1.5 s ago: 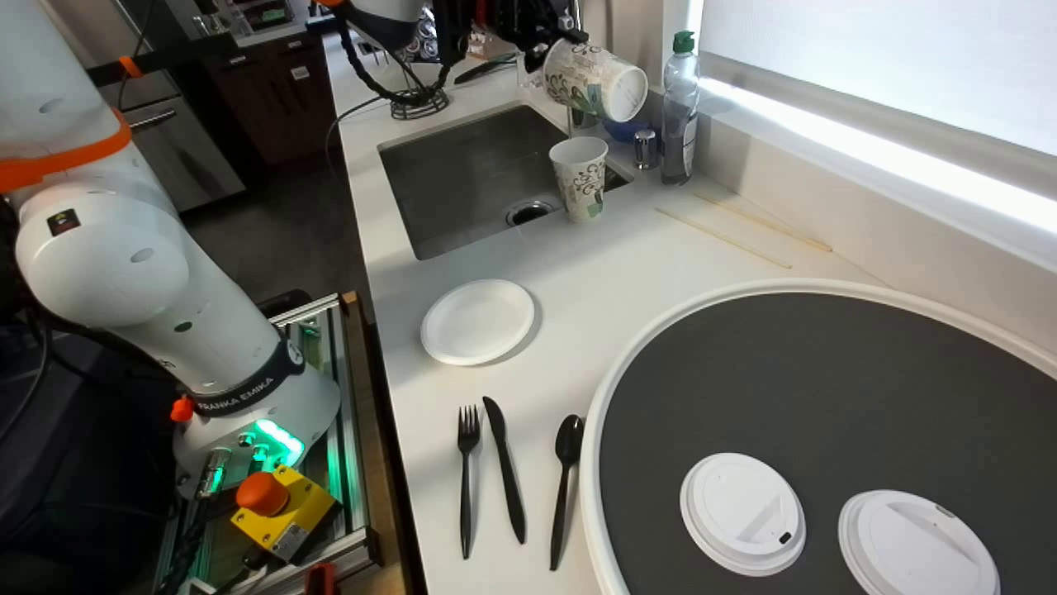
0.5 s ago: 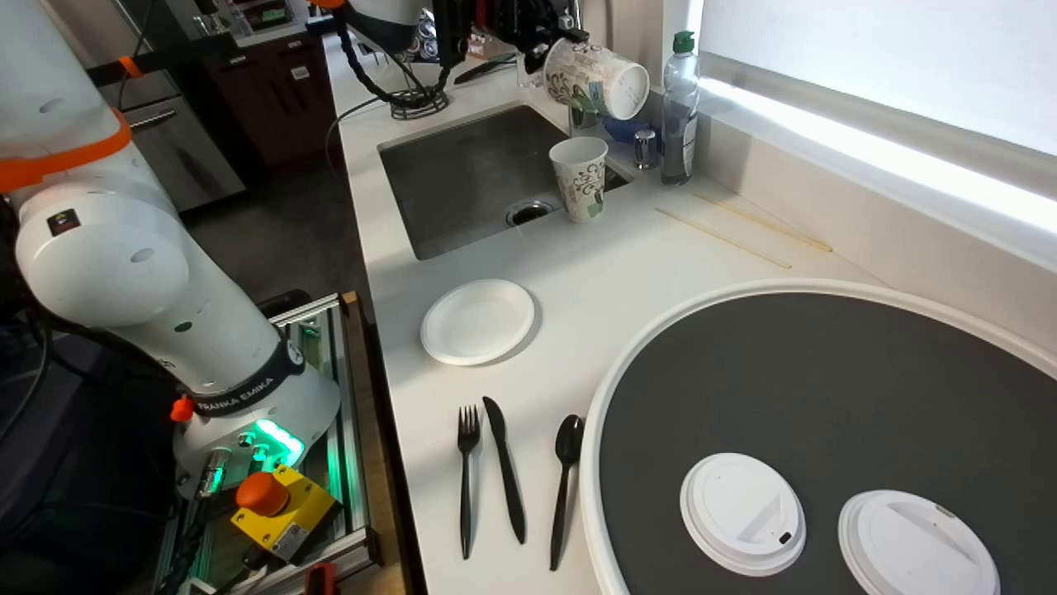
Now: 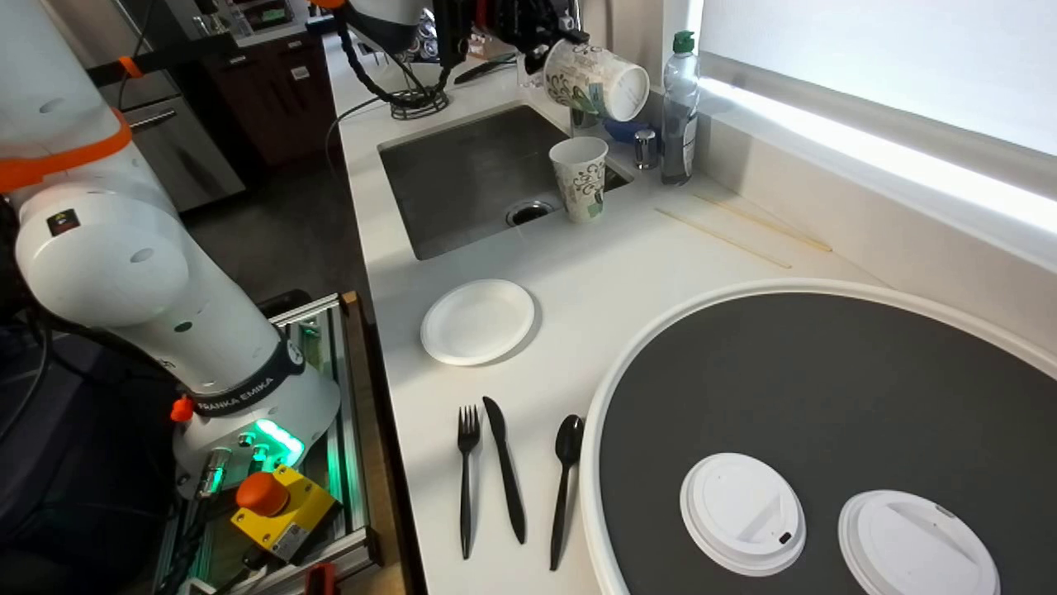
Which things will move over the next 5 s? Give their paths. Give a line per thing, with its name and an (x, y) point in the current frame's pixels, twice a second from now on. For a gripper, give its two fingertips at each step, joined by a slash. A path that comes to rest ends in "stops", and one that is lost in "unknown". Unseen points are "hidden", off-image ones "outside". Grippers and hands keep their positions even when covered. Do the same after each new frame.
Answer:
patterned paper cup: (595, 79) (596, 83) (598, 86) (598, 90) (583, 109) (567, 125) (554, 136) (542, 157) (532, 178) (531, 191) (540, 200)
gripper: (586, 38)/(586, 41) (586, 40)/(586, 43) (589, 42)/(588, 45) (595, 45)/(595, 48) (590, 59)/(590, 61) (565, 82)/(566, 84) (542, 94)/(544, 95) (522, 124)/(525, 125) (500, 153)/(503, 153) (507, 163)/(509, 162) (511, 176)/(514, 176)

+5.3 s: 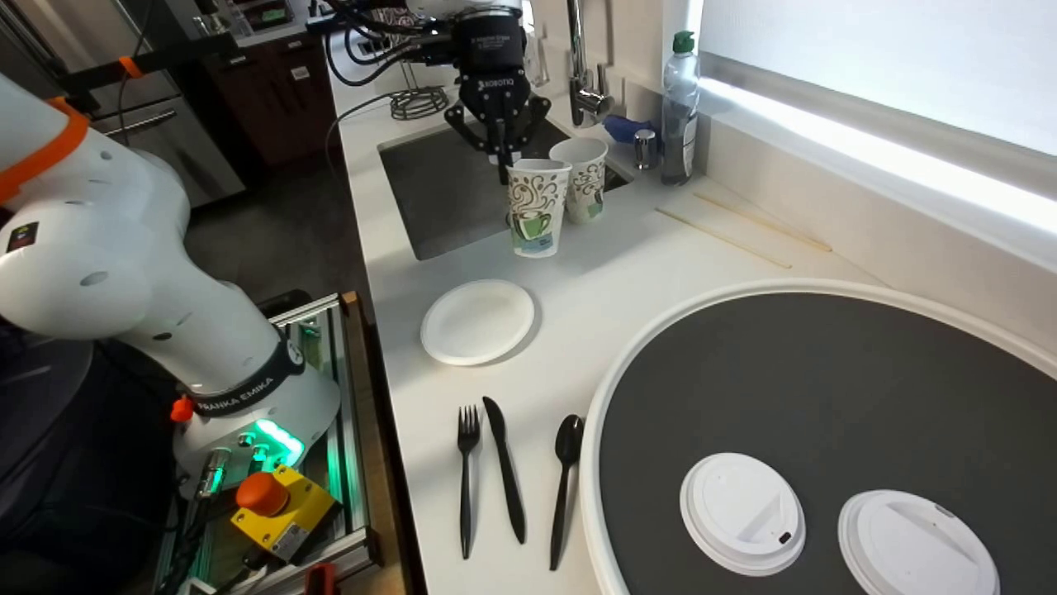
gripper: (508, 185)/(511, 185) (510, 196)/(512, 195) (515, 199)/(517, 199) (512, 205)/(514, 204) (516, 208)/(518, 207) (518, 209)/(520, 209) (505, 209)/(533, 204) (489, 197)/(547, 183) (488, 187)/(546, 170) (478, 176)/(539, 156) (472, 157)/(532, 131)

